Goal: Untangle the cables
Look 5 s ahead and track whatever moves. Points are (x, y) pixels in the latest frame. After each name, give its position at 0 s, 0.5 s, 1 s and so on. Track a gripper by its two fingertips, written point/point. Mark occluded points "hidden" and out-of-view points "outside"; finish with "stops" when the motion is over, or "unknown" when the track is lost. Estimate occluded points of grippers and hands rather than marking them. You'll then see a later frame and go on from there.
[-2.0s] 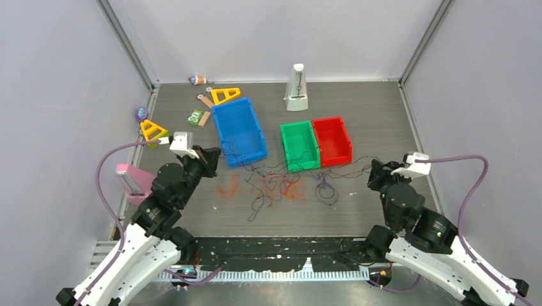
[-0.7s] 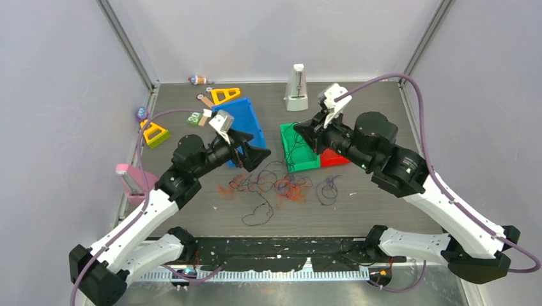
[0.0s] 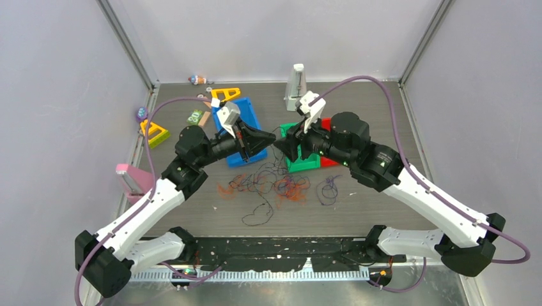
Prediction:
black cable: (274, 165) (275, 159) (275, 154) (273, 153) (267, 159) (235, 154) (222, 153) (225, 150) (241, 149) (258, 136) (256, 133)
robot's left gripper: (275, 137)/(275, 137) (268, 136)/(269, 136) (244, 131)/(245, 131) (197, 137)/(198, 137) (195, 136)/(196, 136) (197, 117)/(198, 117) (201, 112)/(202, 113) (196, 110)/(197, 110) (206, 116)/(206, 116) (220, 125)/(221, 125) (231, 128)/(232, 128)
robot's right gripper: (274, 142)/(287, 130) (277, 170)/(295, 155) (306, 147)/(306, 147) (347, 149)/(348, 149) (344, 152)/(345, 152) (289, 176)/(305, 167) (243, 181)/(252, 165) (225, 174)/(226, 172) (231, 149)/(232, 149) (234, 98)/(234, 98) (221, 92)/(222, 92)

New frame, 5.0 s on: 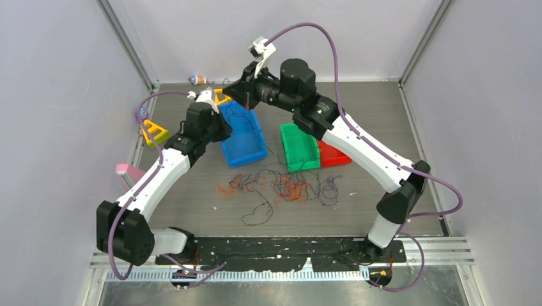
black cable: (257, 133) (256, 140) (260, 135) (255, 127) (258, 128) (256, 130) (249, 130) (243, 139) (238, 147) stops
robot's left gripper: (231, 128)/(231, 128) (232, 132)/(233, 132) (215, 132)/(231, 127) (214, 133)/(229, 129) (219, 140)/(233, 137) (219, 128)/(235, 126) (228, 114)/(228, 113) (222, 113)/(222, 113) (216, 130)/(230, 126) (219, 174)/(235, 171) (225, 182)/(238, 179)
robot's right gripper: (222, 92)/(222, 91) (242, 102)/(243, 102) (243, 94)/(243, 93) (232, 87)/(233, 87) (222, 97)/(222, 96) (219, 106)/(219, 106) (215, 104)/(229, 98) (250, 126)/(265, 117) (258, 137)/(273, 129) (266, 153)/(279, 152) (262, 148)/(273, 147)

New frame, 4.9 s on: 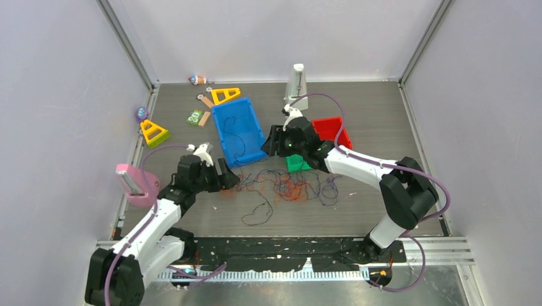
black cable: (236, 149) (241, 144) (243, 141) (239, 138) (237, 138) (237, 131) (237, 128) (240, 133) stops
robot's left gripper: (224, 181)/(238, 178) (230, 176)/(231, 176) (228, 139)/(228, 139) (223, 128)/(224, 128) (222, 126)/(223, 126) (223, 127)/(223, 126) (226, 125)/(227, 125) (230, 122)/(231, 122) (224, 124)/(233, 122) (222, 122)/(231, 121) (231, 126)/(239, 125)
robot's right gripper: (262, 148)/(273, 147) (263, 149)/(273, 148) (264, 150)/(280, 147) (251, 150)/(265, 141) (242, 150)/(246, 145) (241, 134)/(241, 133) (231, 106)/(232, 105) (233, 124)/(244, 120) (237, 116)/(254, 110) (256, 127)/(273, 123) (272, 133)/(288, 130)

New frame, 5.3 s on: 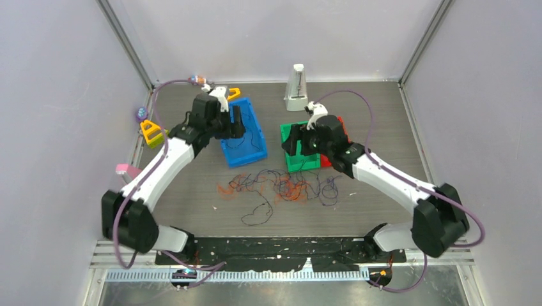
purple cable: (326, 190) (326, 190) (326, 190) (326, 190) (326, 190) (326, 190) (335, 182) (344, 154) (339, 140) (332, 145) (331, 145)
robot's left gripper: (228, 129)/(245, 129) (233, 172)/(251, 177) (239, 176)/(256, 180) (249, 167)/(265, 175) (277, 164)/(295, 178) (276, 173)/(294, 188) (275, 184)/(283, 189) (262, 192)/(263, 192) (260, 190)/(260, 190) (259, 186)/(260, 187) (258, 185)/(258, 185)
robot's right gripper: (283, 145)/(301, 142) (314, 173)/(331, 170) (323, 186)/(324, 185) (319, 168)/(321, 167) (327, 188)/(350, 186) (326, 187)/(346, 189) (340, 182)/(341, 182) (365, 140)/(366, 141) (335, 132)/(336, 132) (325, 132)/(345, 134) (313, 150)/(333, 148)

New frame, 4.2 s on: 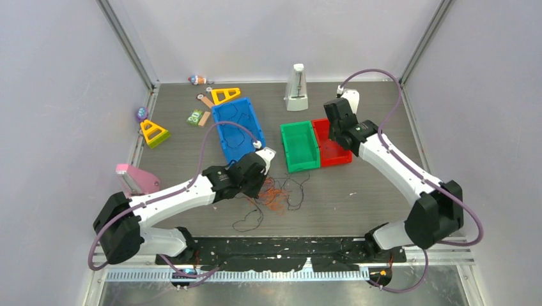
purple cable: (274, 189) (273, 189) (272, 189) (271, 189) (268, 191) (268, 191) (268, 191) (264, 188) stops
robot's left gripper: (259, 188)/(260, 188) (258, 186)/(259, 186) (259, 187)/(259, 187) (257, 187)/(260, 188) (249, 185)/(261, 191) (251, 195)/(262, 201) (252, 199)/(255, 200) (250, 191)/(251, 191) (243, 187)/(250, 190) (239, 195)/(246, 197) (242, 195)/(243, 195)
robot's right gripper: (338, 132)/(339, 132) (320, 132)/(341, 134) (305, 173)/(323, 169) (294, 188)/(309, 182) (287, 191)/(300, 184) (273, 196)/(285, 190) (281, 193)/(281, 192) (323, 176)/(324, 176) (285, 193)/(296, 187) (272, 193)/(284, 187) (269, 195)/(280, 190)

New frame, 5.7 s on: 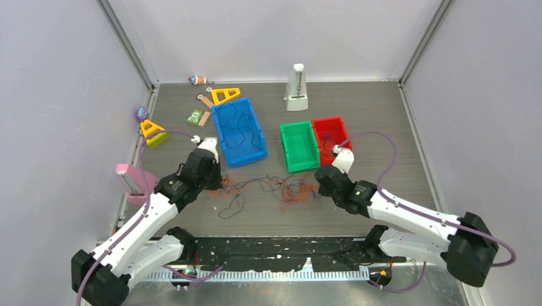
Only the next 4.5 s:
purple cable: (288, 187) (293, 188) (298, 190) (297, 191) (296, 192) (296, 192) (297, 194) (297, 194) (298, 192) (298, 182)
orange cable: (269, 189) (273, 190) (276, 191) (274, 192) (273, 193) (273, 193) (274, 193) (275, 194) (277, 191) (279, 182)
robot's left gripper: (220, 178)/(221, 178) (220, 178)/(220, 178) (238, 178)/(255, 185) (265, 180)/(279, 190) (278, 180)/(291, 189) (281, 184)/(291, 191) (283, 187)/(291, 192) (285, 188)/(290, 191) stops
robot's right gripper: (322, 182)/(323, 183) (342, 179)/(343, 179) (307, 171)/(307, 171) (303, 176)/(320, 173) (303, 203)/(313, 201) (301, 201)/(308, 200) (307, 199)/(314, 198) (307, 203)/(313, 201) (312, 199)/(313, 199) (312, 167)/(313, 167)

